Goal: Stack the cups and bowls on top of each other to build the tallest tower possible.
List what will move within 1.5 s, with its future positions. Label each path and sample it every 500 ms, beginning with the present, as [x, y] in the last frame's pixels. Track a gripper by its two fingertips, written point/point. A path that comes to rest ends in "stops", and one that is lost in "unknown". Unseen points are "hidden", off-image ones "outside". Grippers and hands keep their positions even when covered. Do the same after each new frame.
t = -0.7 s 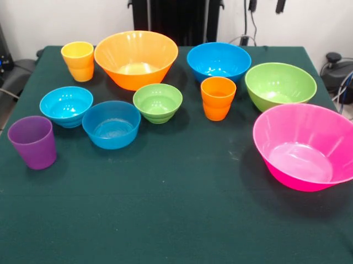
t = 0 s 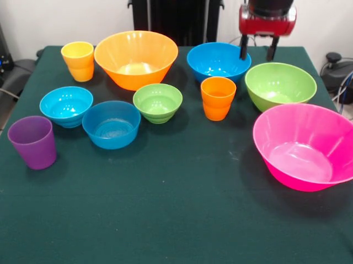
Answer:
gripper: [269, 58]/[249, 57] [269, 73]/[250, 73] [272, 72]/[253, 71] [275, 65]/[255, 64]

